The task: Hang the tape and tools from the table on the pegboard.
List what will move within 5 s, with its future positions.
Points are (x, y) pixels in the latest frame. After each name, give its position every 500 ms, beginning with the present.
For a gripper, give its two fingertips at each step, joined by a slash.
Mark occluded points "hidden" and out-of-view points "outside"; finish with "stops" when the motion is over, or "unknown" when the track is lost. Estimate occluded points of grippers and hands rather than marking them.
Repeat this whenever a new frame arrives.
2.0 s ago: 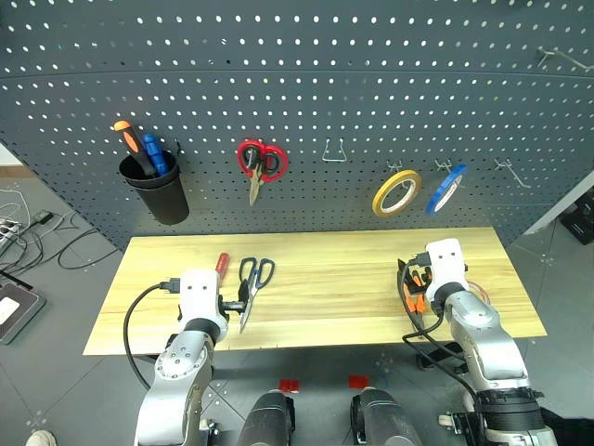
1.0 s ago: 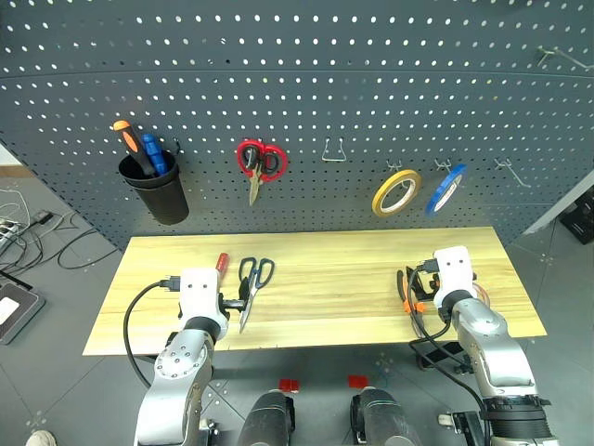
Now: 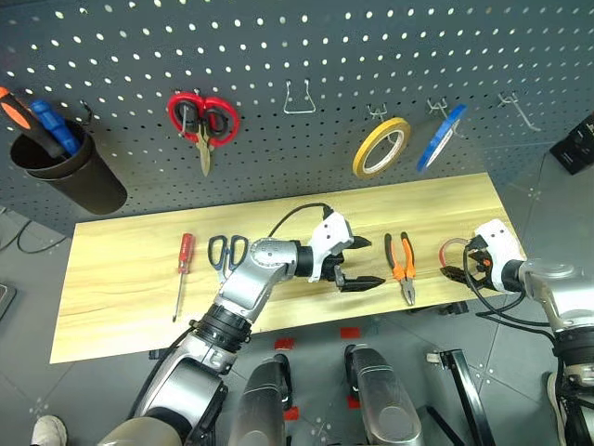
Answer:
red tape roll: (457, 256) (457, 249) (459, 244) (489, 214) (495, 181) (483, 155) (469, 151) (453, 158) (436, 165) (458, 151) (490, 138)
orange-handled pliers: (402, 266) (402, 261) (402, 261) (400, 266) (388, 277) (376, 282) (373, 284) (374, 285) (375, 286) (385, 279) (395, 270)
blue-handled scissors: (226, 265) (222, 260) (222, 260) (225, 269) (218, 289) (210, 308) (208, 312) (209, 313) (211, 313) (216, 297) (221, 277)
red-handled screwdriver: (183, 269) (177, 266) (177, 266) (181, 274) (177, 296) (168, 317) (166, 323) (168, 323) (170, 322) (174, 304) (178, 284)
left gripper: (386, 281)/(372, 243) (388, 278)/(377, 241) (388, 282)/(379, 242) (407, 272)/(390, 228) (408, 242)/(383, 200) (408, 214)/(378, 177) (406, 210)/(376, 173) (404, 212)/(373, 175) (402, 215)/(371, 177) (369, 256)/(340, 220) (336, 296)/(307, 261)
right gripper: (440, 269)/(467, 247) (439, 264)/(463, 242) (446, 256)/(458, 247) (466, 232)/(472, 228) (469, 199)/(475, 194) (458, 173)/(465, 168) (443, 171)/(457, 164) (424, 182)/(449, 170) (406, 192)/(442, 177) (402, 222)/(432, 202) (393, 245)/(417, 222)

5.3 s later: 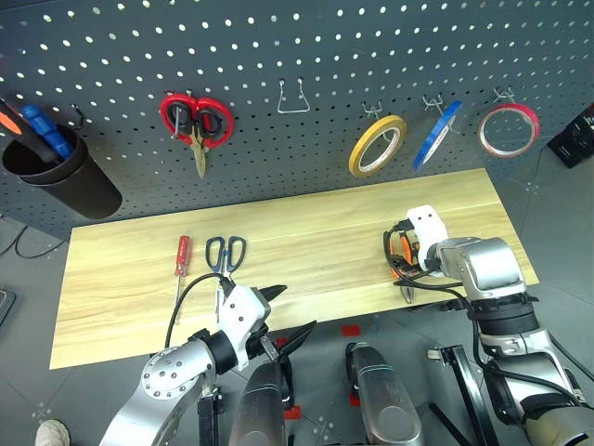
red tape roll: (509, 130) (521, 129) (524, 130) (523, 138) (520, 175) (514, 186) (514, 186) (514, 186) (514, 186) (516, 181) (535, 161)
orange-handled pliers: (402, 265) (404, 264) (390, 258) (362, 230) (329, 123) (333, 67) (335, 94) (337, 121) (337, 132) (336, 128) (336, 100)
blue-handled scissors: (224, 266) (226, 263) (227, 261) (230, 262) (247, 273) (250, 281) (250, 281) (250, 281) (250, 281) (250, 278) (246, 264)
red-handled screwdriver: (180, 271) (183, 267) (183, 266) (187, 266) (207, 272) (211, 278) (211, 278) (211, 278) (211, 278) (211, 276) (204, 264)
left gripper: (316, 321)/(288, 286) (318, 315)/(288, 281) (316, 314)/(286, 280) (308, 304)/(273, 271) (271, 239)/(216, 215) (253, 169)/(189, 148) (260, 174)/(199, 152) (266, 178)/(208, 156) (268, 188)/(213, 166) (254, 226)/(202, 216) (242, 265)/(189, 261)
right gripper: (388, 259)/(408, 233) (387, 251)/(406, 231) (372, 247)/(392, 229) (343, 220)/(365, 201) (312, 104)/(340, 86) (312, 45)/(343, 27) (313, 71)/(346, 56) (314, 98)/(348, 84) (315, 123)/(353, 105) (320, 206)/(349, 173) (318, 275)/(331, 232)

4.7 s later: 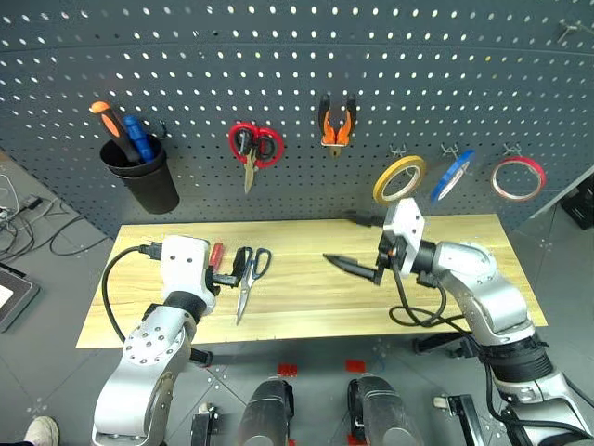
red tape roll: (518, 178) (546, 150) (558, 136) (561, 129) (562, 125) (556, 138) (529, 161) (519, 171) (518, 172) (514, 172) (523, 165)
orange-handled pliers: (336, 125) (336, 84) (335, 63) (331, 55) (325, 50) (335, 66) (333, 102) (332, 115) (331, 116) (330, 119) (332, 109)
blue-handled scissors: (251, 277) (242, 256) (238, 249) (237, 247) (237, 248) (261, 224) (248, 169) (239, 161) (239, 170) (243, 159) (248, 147)
red-handled screwdriver: (211, 275) (200, 256) (193, 250) (190, 248) (186, 249) (191, 251) (197, 264) (200, 270) (200, 271) (200, 273) (202, 268)
left gripper: (245, 248)/(193, 246) (239, 277)/(186, 271) (241, 275)/(189, 267) (236, 269)/(203, 263) (228, 267)/(219, 264) (250, 247)/(241, 244) (240, 197)/(230, 194) (234, 191)/(223, 187) (241, 203)/(221, 195) (252, 219)/(205, 201) (199, 259)/(145, 257)
right gripper: (323, 255)/(343, 215) (315, 289)/(323, 243) (307, 284)/(318, 240) (304, 274)/(317, 233) (303, 264)/(318, 226) (309, 241)/(327, 196) (310, 218)/(334, 173) (311, 213)/(335, 167) (314, 212)/(337, 166) (316, 213)/(339, 167) (280, 236)/(301, 190)

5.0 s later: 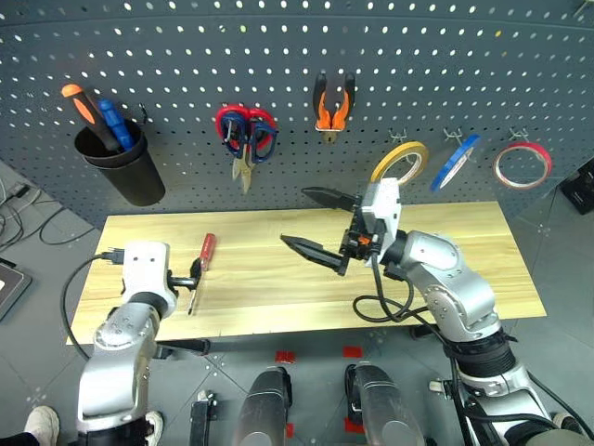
red tape roll: (523, 165) (543, 138) (549, 131) (548, 131) (545, 142) (524, 166) (523, 177) (520, 175) (516, 175) stops
orange-handled pliers: (332, 109) (328, 69) (328, 60) (326, 60) (334, 71) (336, 106) (344, 118) (341, 118) (336, 119) stops
blue-handled scissors: (248, 147) (228, 118) (224, 111) (222, 110) (233, 117) (246, 143) (255, 150) (253, 151) stops
red-handled screwdriver: (202, 268) (190, 254) (188, 251) (185, 255) (191, 266) hidden (119, 51) hidden (110, 92) (137, 131) (143, 134)
left gripper: (199, 259)/(145, 257) (206, 238)/(163, 234) (207, 224)/(174, 222) (202, 225)/(189, 223) (209, 231)/(197, 226) (183, 164)/(170, 160) (135, 26)/(116, 22) (123, 20)/(103, 17) (112, 48)/(93, 48) (130, 80)/(108, 82) (148, 84)/(93, 85)
right gripper: (280, 236)/(301, 190) (264, 248)/(281, 203) (259, 249)/(275, 206) (260, 243)/(278, 200) (278, 224)/(298, 183) (276, 185)/(303, 145) (261, 160)/(292, 120) (254, 149)/(285, 109) stops

